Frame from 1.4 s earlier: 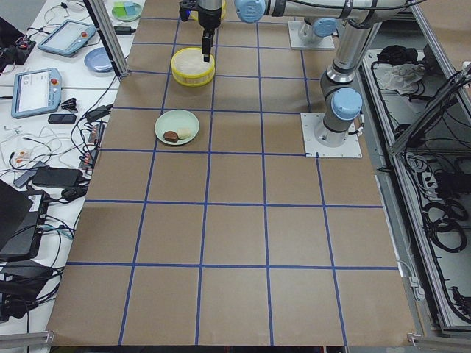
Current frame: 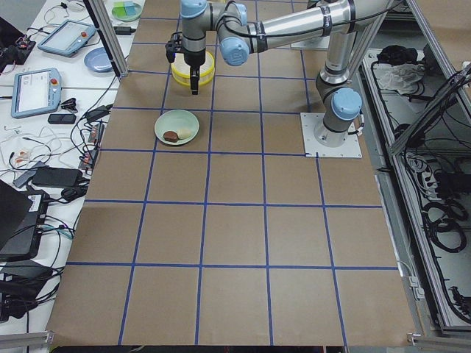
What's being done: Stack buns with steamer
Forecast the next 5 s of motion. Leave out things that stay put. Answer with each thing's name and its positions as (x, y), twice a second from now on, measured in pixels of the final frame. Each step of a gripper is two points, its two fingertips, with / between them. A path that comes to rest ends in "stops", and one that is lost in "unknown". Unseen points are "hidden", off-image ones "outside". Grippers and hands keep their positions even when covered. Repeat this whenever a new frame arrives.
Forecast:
white bun: (184, 133) (184, 133) (184, 133) (183, 133) (180, 128) (175, 98) (176, 79) (184, 73) (190, 69) hidden hidden
left gripper: (194, 94)/(195, 89) (191, 112)/(191, 106) (188, 129)/(188, 123) (185, 136)/(185, 130) (182, 130)/(181, 125) (180, 99)/(179, 95) (182, 80)/(181, 76) (189, 73)/(188, 69) (194, 69)/(192, 65) (188, 76)/(188, 71) (183, 91)/(183, 86)

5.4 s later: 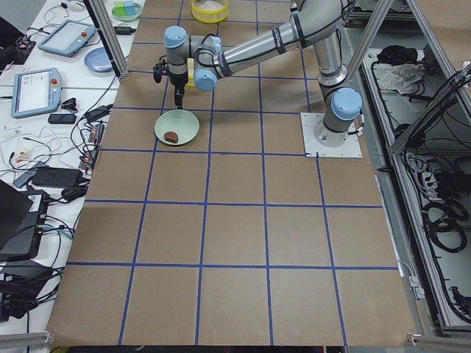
brown bun: (171, 137) (171, 137) (171, 137) (171, 137) (170, 130) (169, 112) (169, 92) (174, 66) (178, 55) (185, 54) (193, 54)
yellow steamer tier: (210, 9) (206, 4) (200, 12) (193, 28) (189, 41) (191, 48) (192, 55) stops
left gripper: (179, 110)/(179, 104) (171, 126)/(173, 122) (168, 134)/(171, 130) (169, 137)/(172, 133) (170, 132)/(172, 127) (169, 114)/(171, 109) (169, 94)/(171, 89) (174, 68)/(177, 63) (179, 56)/(182, 52) (185, 55)/(188, 51) (192, 54)/(194, 50)
right gripper: outside outside outside outside (193, 27)/(194, 23) (195, 32)/(196, 28) (197, 37)/(197, 33) outside outside outside outside

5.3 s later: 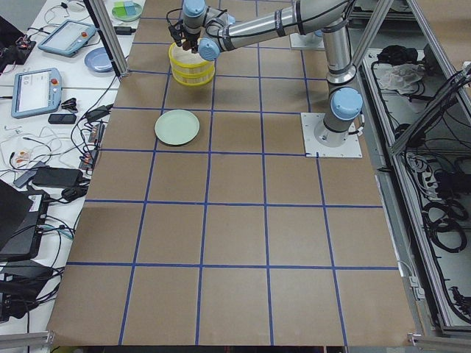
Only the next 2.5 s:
left gripper: (195, 54)/(198, 50) (193, 58)/(195, 54) (191, 63)/(192, 57) (197, 65)/(198, 60) (204, 67)/(204, 62) (208, 68)/(208, 63)

